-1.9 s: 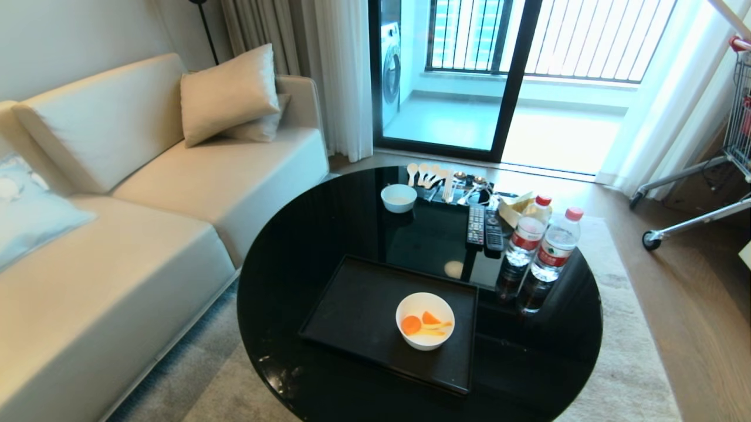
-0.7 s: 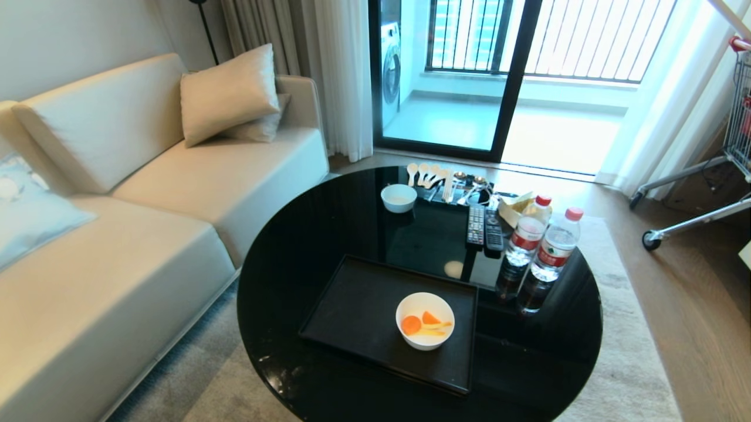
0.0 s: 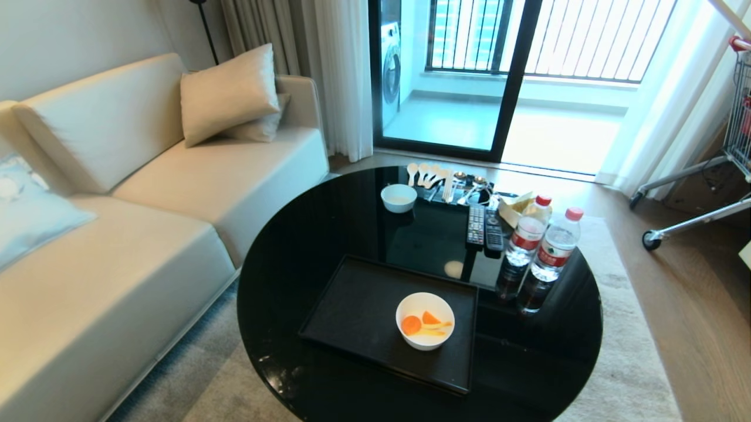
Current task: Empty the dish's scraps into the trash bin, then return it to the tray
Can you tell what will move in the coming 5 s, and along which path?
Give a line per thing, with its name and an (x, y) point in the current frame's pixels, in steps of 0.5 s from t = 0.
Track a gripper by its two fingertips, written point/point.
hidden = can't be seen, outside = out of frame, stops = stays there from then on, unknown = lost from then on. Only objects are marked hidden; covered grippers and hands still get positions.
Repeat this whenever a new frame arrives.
robot's right gripper: outside (659, 244)/(661, 244) (547, 262)/(548, 262) (488, 275)/(489, 275) (462, 305)/(463, 305) (452, 304)/(453, 304) (438, 303)/(459, 304) (434, 306)/(471, 307) (432, 302)/(473, 302) (432, 305)/(473, 306) (437, 303)/(466, 304)

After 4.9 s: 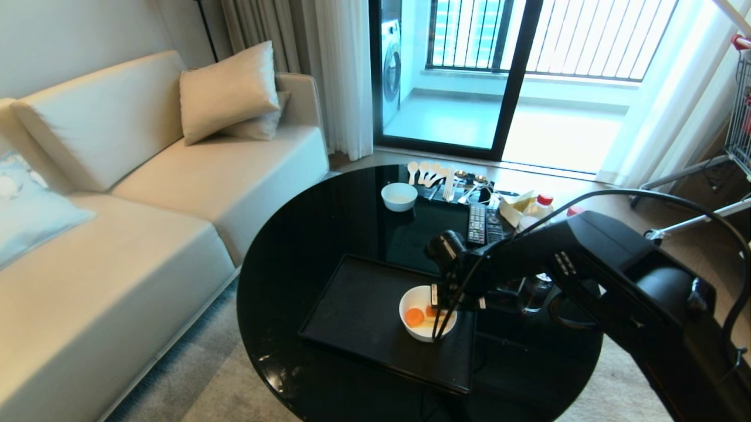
white bowl: (428, 313) (426, 302) (429, 302) (436, 305) (458, 309) (508, 315) (593, 347) (653, 386) (673, 402) (678, 406) (679, 408)
round carrot slice: (414, 316) (417, 300) (420, 299) (429, 302) (450, 304) (495, 308) (570, 335) (626, 375) (645, 391) (650, 395) (651, 396)
carrot wedge: (434, 311) (436, 306) (439, 306) (448, 310) (470, 315) (519, 324) (601, 358) (661, 400) (681, 417) (685, 421) (686, 421)
yellow potato strips: (435, 321) (426, 312) (428, 311) (435, 314) (456, 319) (501, 325) (581, 361) (632, 400) (647, 413) stops
robot's right gripper: (436, 303)/(468, 304) (450, 305)/(452, 305) (451, 305)/(454, 305) (459, 304)/(461, 304) (483, 313)/(485, 314) (529, 319)/(532, 320) (617, 353)/(621, 354) (693, 414)/(698, 417) outside outside outside

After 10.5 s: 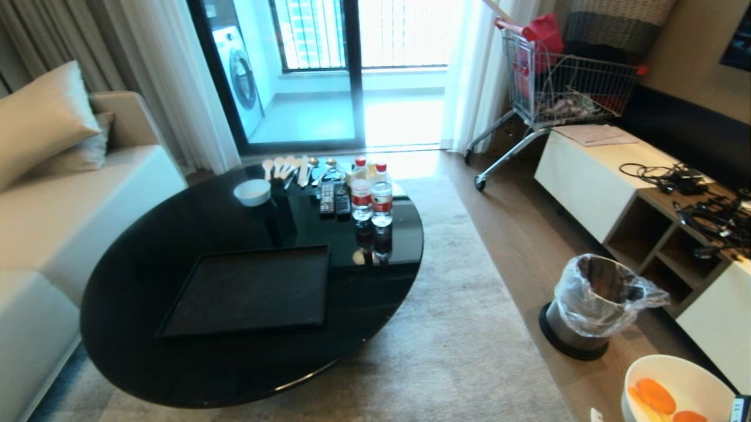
white bowl: (682, 406) (687, 411) (692, 416) (695, 419) (693, 417) stops
round carrot slice: (655, 395) (659, 400) (664, 404) (667, 408) (665, 405) stops

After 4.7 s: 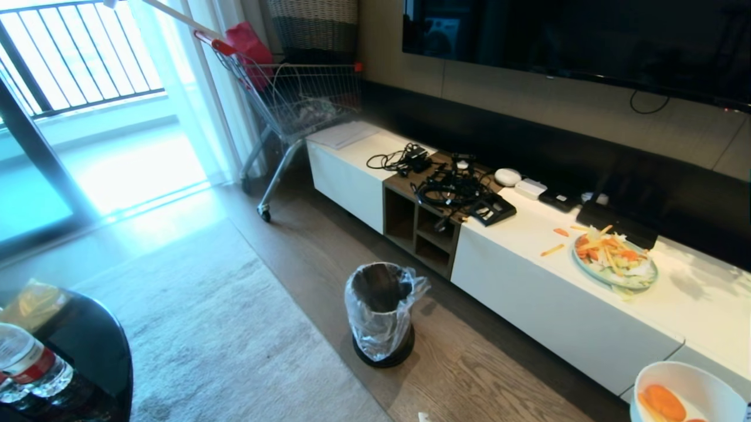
white bowl: (692, 414) (692, 414) (692, 413) (690, 411) (688, 406) (682, 389) (680, 382) (677, 376) (659, 332) (625, 265) (554, 186)
round carrot slice: (664, 402) (664, 402) (664, 402) (662, 399) (661, 393) (653, 376) (649, 368) (644, 362) (627, 309) (595, 247) (529, 177)
carrot wedge: hidden hidden hidden hidden (696, 421) (688, 405) (685, 398) (681, 392) (661, 334) (627, 268) (556, 192)
yellow potato strips: (656, 416) (656, 416) (656, 416) (657, 415) (659, 413) (659, 402) (658, 396) (656, 391) (644, 343) (609, 279) (541, 203)
robot's right gripper: outside outside outside outside outside (714, 408)/(719, 410) (711, 400)/(715, 402) (707, 396)/(712, 398) (684, 333)/(688, 334) (650, 267)/(654, 268) (576, 190)/(579, 191)

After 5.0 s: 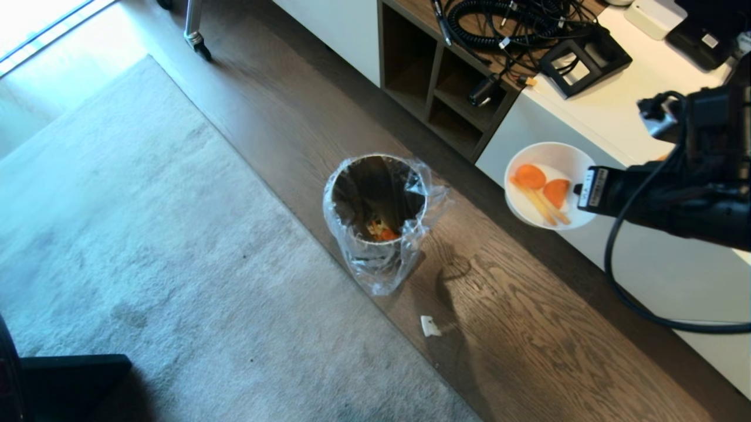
white bowl: (554, 186) (457, 149) (413, 135) (393, 129) (372, 122) (374, 125) (366, 142) (369, 140) (374, 135) (377, 125) (386, 113)
round carrot slice: (529, 177) (441, 143) (400, 130) (397, 138) (380, 130) hidden hidden hidden hidden hidden hidden
carrot wedge: (556, 192) (466, 153) (425, 128) (406, 121) hidden hidden (371, 148) (376, 152) (381, 156) (385, 147) (392, 136)
yellow potato strips: (541, 203) (454, 164) (417, 145) (387, 127) (370, 122) (369, 130) (363, 148) (367, 147) (372, 143) hidden hidden
robot's right gripper: (576, 190)/(579, 191) (480, 145)/(483, 145) (434, 119)/(437, 118) (414, 104)/(416, 102) (391, 92)/(394, 90) (396, 97)/(398, 94) (385, 112)/(387, 110) (379, 119)/(381, 117) (388, 105)/(390, 102) (391, 96)/(393, 93) (399, 74)/(401, 71)

